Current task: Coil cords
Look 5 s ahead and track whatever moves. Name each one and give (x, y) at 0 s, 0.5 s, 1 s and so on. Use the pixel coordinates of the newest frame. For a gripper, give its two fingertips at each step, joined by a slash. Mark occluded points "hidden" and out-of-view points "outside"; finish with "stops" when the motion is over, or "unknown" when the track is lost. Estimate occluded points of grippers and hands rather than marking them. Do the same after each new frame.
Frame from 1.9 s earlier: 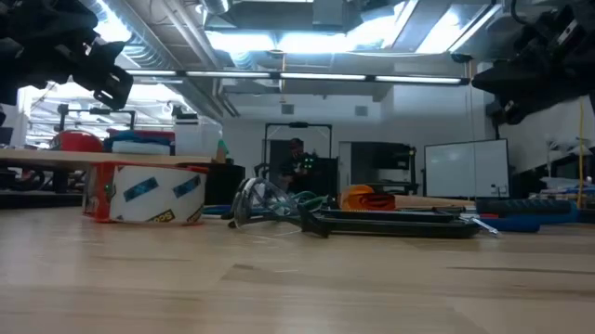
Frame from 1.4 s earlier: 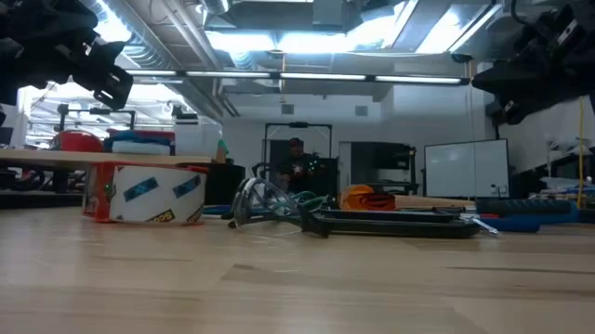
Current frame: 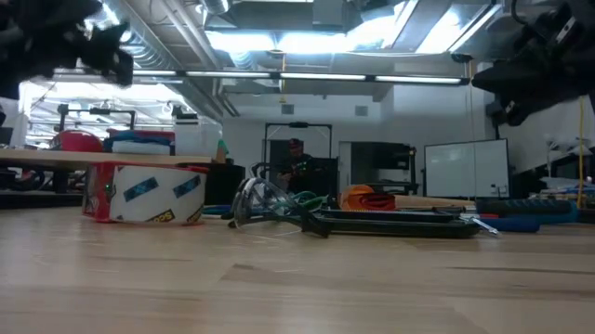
black spool of red wire: (375, 202) (375, 202) (375, 202) (375, 202) (375, 202) (375, 202) (376, 202) (384, 197) (380, 166) (346, 106) (314, 48)
robot's left gripper: (127, 20)/(103, 3) outside (179, 52)/(176, 42) (239, 88)/(241, 76) (302, 124)/(310, 110) (323, 171)/(334, 159) (341, 191)/(354, 179) (368, 205)/(381, 193) (379, 192)/(379, 192) (354, 108)/(354, 108) (290, 51)/(290, 51)
robot's right gripper: (474, 82)/(472, 86) (472, 82)/(470, 87) (464, 92)/(463, 95) (465, 90)/(464, 93) (463, 117)/(462, 129) (447, 128)/(447, 145) (439, 138)/(440, 154) (440, 137)/(441, 154) (440, 137)/(441, 154) (438, 133)/(438, 149) (418, 84)/(415, 100)

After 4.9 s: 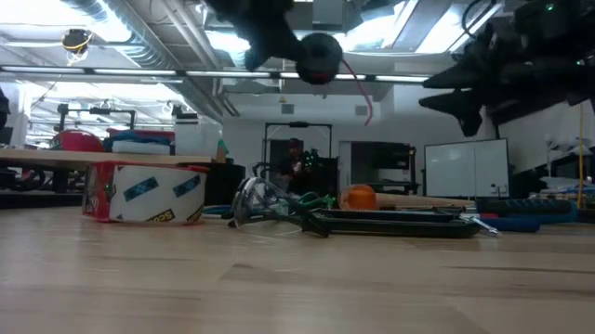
black spool of red wire: (319, 58) (320, 32) (321, 35) (316, 40) (315, 39) (315, 23) (285, 45) (261, 63) hidden hidden (254, 56)
robot's left gripper: (302, 57)/(302, 57) (295, 39)/(295, 39) (297, 42)/(297, 42) (295, 44)/(295, 44) (288, 49)/(288, 49) outside (306, 38)/(306, 38) (227, 68)/(227, 68) outside outside (234, 61)/(234, 61)
robot's right gripper: (420, 87)/(417, 104) (408, 78)/(401, 94) (374, 69)/(367, 86) (368, 65)/(361, 80) (356, 45)/(356, 46) (331, 55)/(331, 55) (352, 95)/(352, 95) (371, 67)/(371, 67) (348, 62)/(348, 62) (391, 108)/(391, 108) (418, 118)/(418, 118)

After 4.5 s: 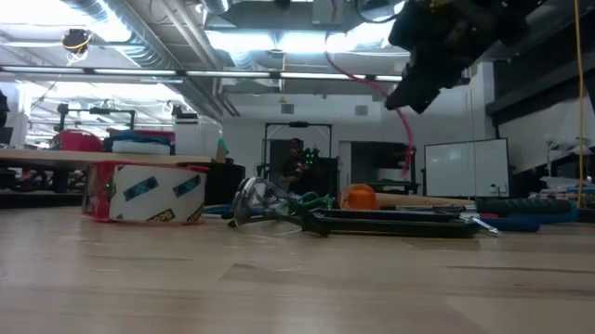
black spool of red wire: hidden (254, 56) (205, 50) (182, 24) (176, 6) (209, 66) (267, 108) (322, 93) (325, 96) (329, 103) (333, 102)
robot's left gripper: outside (234, 61)/(234, 61) (177, 41)/(177, 41) (150, 6)/(150, 6) outside (180, 64)/(180, 64) (244, 107)/(244, 107) (305, 89)/(305, 89) (307, 90)/(307, 90) (306, 102)/(306, 102) (312, 98)/(312, 98)
robot's right gripper: (391, 108)/(391, 108) (418, 118)/(418, 118) (374, 95)/(374, 95) (362, 98)/(362, 98) (365, 106)/(366, 107) (357, 81)/(358, 96) (352, 56)/(351, 77) (361, 60)/(358, 83) (355, 55)/(350, 81) (346, 51)/(341, 76) (343, 66)/(339, 91)

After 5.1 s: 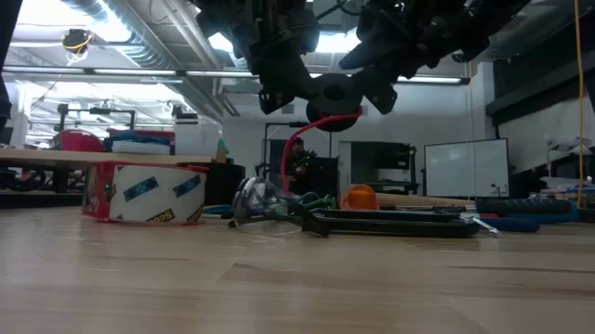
black spool of red wire: (334, 102) (334, 102) (338, 97) (348, 101) (379, 43) (404, 54) (419, 59) (397, 37) (373, 30) (350, 26) (340, 29)
robot's left gripper: (312, 98)/(312, 98) (312, 98)/(312, 97) (316, 103)/(317, 97) (320, 94)/(322, 89) (307, 94)/(309, 89) (245, 59)/(245, 59) (231, 42)/(231, 42) (253, 31)/(253, 31) (282, 17)/(282, 16) (291, 17)/(291, 16) (293, 33)/(293, 32)
robot's right gripper: (343, 69)/(339, 91) (341, 83)/(340, 85) (344, 79)/(344, 80) (353, 85)/(353, 86) (388, 28)/(388, 28) (447, 36)/(447, 36) (425, 41)/(425, 41) (412, 22)/(412, 22) (376, 19)/(376, 19) (357, 18)/(357, 18) (356, 21)/(356, 21)

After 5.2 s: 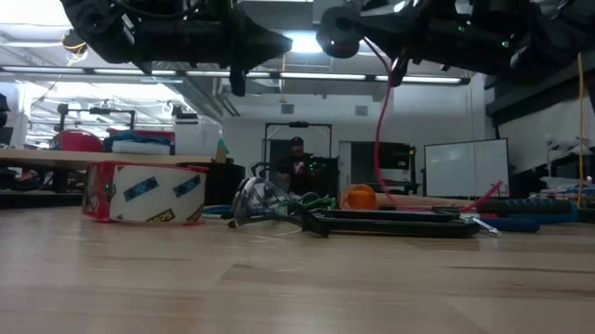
black spool of red wire: (339, 32) (339, 34) (337, 28) (327, 22) (326, 24) (328, 26) (304, 47) (264, 75) (242, 54) (263, 94) (274, 87)
robot's left gripper: (293, 45)/(293, 44) (293, 40)/(293, 37) (294, 42)/(295, 27) (304, 27)/(303, 12) (322, 20)/(323, 6) (323, 21)/(323, 20) (299, 60)/(299, 60) (248, 73)/(248, 73) (224, 51)/(224, 51) (244, 84)/(244, 84) (264, 73)/(264, 73)
robot's right gripper: (355, 26)/(355, 27) (354, 28)/(354, 28) (353, 19)/(352, 19) (339, 15)/(339, 16) (339, 15)/(339, 16) (339, 14)/(339, 15) outside/(344, 2) (345, 26)/(341, 42) (344, 27)/(341, 44) (341, 42)/(340, 58) (351, 51)/(348, 69)

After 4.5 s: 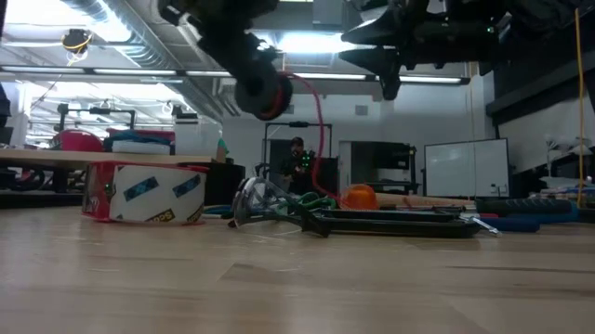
black spool of red wire: (263, 94) (274, 87) (286, 80) (296, 74) (303, 71) (317, 41) (331, 12) (287, 36) hidden hidden (284, 26)
robot's left gripper: (244, 84)/(244, 84) (264, 73)/(264, 73) (274, 70)/(274, 70) (279, 68)/(279, 68) (283, 65)/(283, 65) (272, 35)/(272, 35) outside (277, 42)/(277, 42) outside outside (277, 6)/(277, 6)
robot's right gripper: (341, 42)/(340, 58) (351, 51)/(348, 69) (349, 69)/(348, 85) (349, 73)/(349, 88) (349, 76)/(349, 85) (340, 56)/(340, 57) (331, 52)/(331, 52) (341, 69)/(341, 70) (325, 50)/(325, 50) (320, 64)/(321, 65) (339, 74)/(338, 75)

